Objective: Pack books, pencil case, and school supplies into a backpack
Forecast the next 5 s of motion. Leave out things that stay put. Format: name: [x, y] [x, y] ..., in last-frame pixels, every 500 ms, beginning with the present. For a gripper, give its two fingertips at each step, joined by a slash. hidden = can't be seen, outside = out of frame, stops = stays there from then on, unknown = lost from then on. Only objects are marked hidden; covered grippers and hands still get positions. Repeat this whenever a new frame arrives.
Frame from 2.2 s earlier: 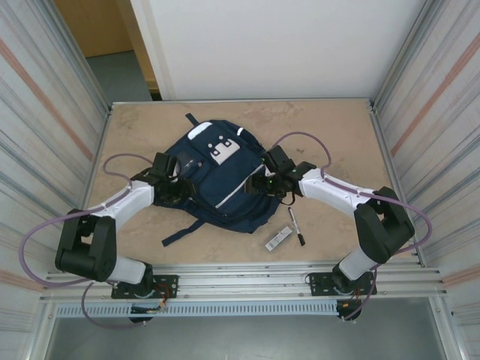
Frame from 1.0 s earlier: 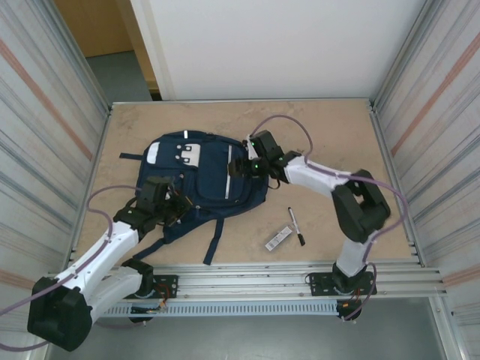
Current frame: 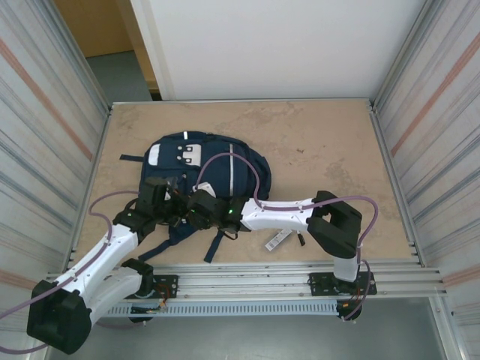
navy blue backpack: [200, 180] [202, 177] [203, 176] [203, 176] [203, 176] [199, 172] [199, 165] [207, 164] stops
left gripper: [191, 205]/[179, 223] [193, 203]/[179, 222] [192, 200]/[178, 221] [191, 200]/[178, 221] [190, 202]/[179, 222] [173, 196]/[164, 211] [169, 181]/[157, 195] [190, 179]/[174, 198] [197, 191]/[183, 209] [199, 190]/[186, 207] [200, 188]/[188, 206]
right gripper: [187, 214]/[190, 223] [200, 204]/[202, 213] [210, 204]/[212, 213] [208, 206]/[211, 215] [204, 209]/[208, 217] [221, 194]/[224, 203] [235, 188]/[237, 196] [216, 187]/[219, 196] [206, 195]/[209, 204] [206, 197]/[209, 206] [205, 200]/[209, 209]

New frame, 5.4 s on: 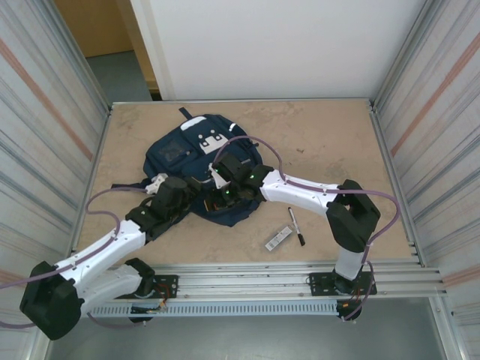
navy blue backpack: [206, 168] [208, 167] [209, 166] [210, 167] [211, 173] stops
left gripper: [202, 187]/[191, 205] [197, 183]/[185, 199] [192, 178]/[179, 193] [189, 176]/[174, 193] [193, 185]/[173, 210] [195, 192]/[176, 218] [183, 189]/[169, 209] [173, 187]/[160, 205] [181, 190]/[164, 212] [194, 195]/[177, 215] [185, 196]/[166, 215]
right gripper: [205, 202]/[209, 211] [218, 195]/[221, 204] [232, 188]/[234, 197] [238, 184]/[241, 193] [217, 194]/[221, 203] [204, 202]/[209, 211] [216, 200]/[221, 209] [226, 196]/[230, 205] [218, 197]/[223, 206] [211, 204]/[216, 213] [218, 201]/[222, 210]

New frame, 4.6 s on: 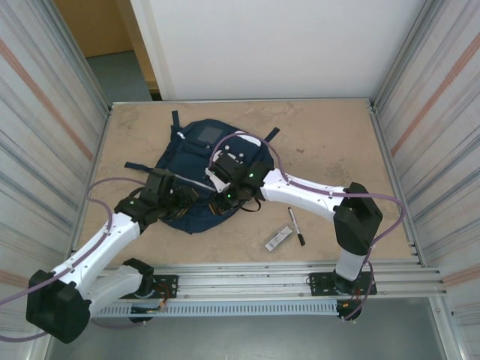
navy blue backpack: [211, 174] [208, 175] [209, 176] [209, 176] [209, 176] [213, 175] [215, 177] [217, 180] [220, 180] stops
left gripper: [197, 196]/[181, 216] [182, 196]/[163, 215] [179, 195]/[161, 209] [180, 184]/[161, 203] [182, 185]/[164, 204] [187, 189]/[170, 203] [191, 189]/[173, 204] [192, 191]/[174, 210] [193, 192]/[175, 212] [196, 193]/[180, 210] [202, 190]/[187, 205]
right gripper: [209, 205]/[215, 214] [220, 200]/[224, 209] [244, 182]/[247, 191] [238, 185]/[242, 195] [230, 191]/[236, 201] [222, 203]/[228, 212] [221, 202]/[228, 211] [215, 212]/[222, 219] [207, 223]/[213, 230] [216, 218]/[220, 224] [224, 205]/[226, 211]

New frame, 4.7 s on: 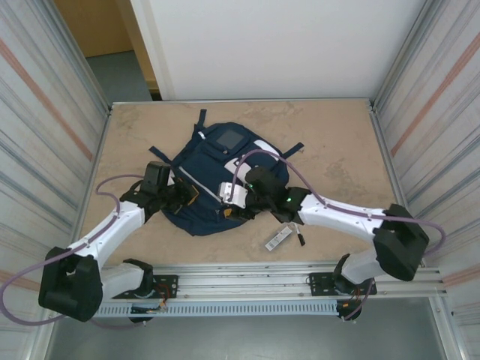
navy blue backpack: [221, 178] [221, 178] [221, 178] [223, 178] [223, 180] [223, 181] [214, 176] [210, 178] [210, 184] [214, 181] [223, 178]
left gripper: [198, 193]/[182, 209] [204, 188]/[190, 203] [220, 199]/[220, 209] [220, 199]/[219, 209] [206, 196]/[207, 207] [193, 193]/[195, 204] [204, 196]/[206, 207] [217, 199]/[218, 210] [224, 199]/[224, 210] [210, 196]/[211, 206] [204, 196]/[206, 206]
right gripper: [224, 211]/[227, 217] [223, 201]/[226, 208] [223, 196]/[225, 202] [222, 196]/[223, 202] [219, 196]/[221, 202] [216, 196]/[218, 202] [226, 190]/[229, 196] [233, 194]/[236, 200] [233, 203]/[236, 208] [234, 195]/[237, 200] [241, 194]/[244, 200]

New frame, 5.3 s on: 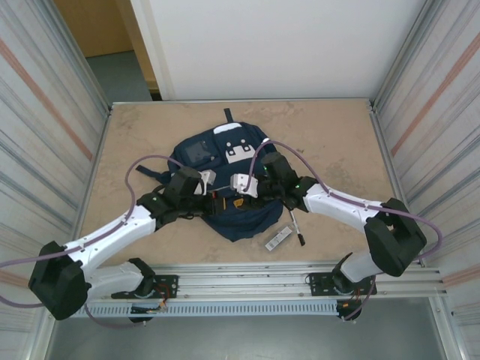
left gripper: [224, 198]/[224, 209] [198, 192]/[200, 202] [208, 200]/[208, 210] [217, 208]/[215, 219] [227, 216]/[223, 227] [218, 193]/[221, 216] [219, 187]/[222, 219] [221, 196]/[222, 220] [224, 199]/[224, 211] [224, 189]/[221, 196] [225, 184]/[222, 192]
right gripper: [234, 201]/[237, 206] [231, 196]/[234, 202] [240, 188]/[243, 195] [250, 180]/[252, 189] [259, 173]/[261, 183] [276, 207]/[290, 226] [275, 220]/[295, 244] [271, 220]/[290, 244] [273, 221]/[289, 244] [276, 225]/[286, 241] [271, 221]/[285, 239]

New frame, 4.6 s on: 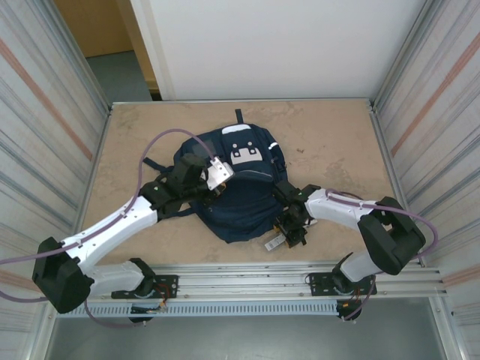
small clear labelled case: [279, 240] [272, 234] [264, 217] [255, 197] [251, 186] [252, 186] [252, 187] [251, 187] [250, 187] [247, 184] [244, 181]
white marker with black cap: [297, 227] [297, 227] [297, 227] [297, 227] [297, 227] [299, 226] [300, 219] [296, 203] hidden hidden hidden
right gripper: [277, 227]/[286, 241] [270, 220]/[285, 239] [266, 208]/[283, 229] [263, 194]/[281, 218] [276, 192]/[304, 214] [295, 226]/[314, 233] [291, 228]/[305, 232] [280, 218]/[294, 225] [250, 203]/[261, 212] [244, 195]/[255, 205] [246, 189]/[257, 199]

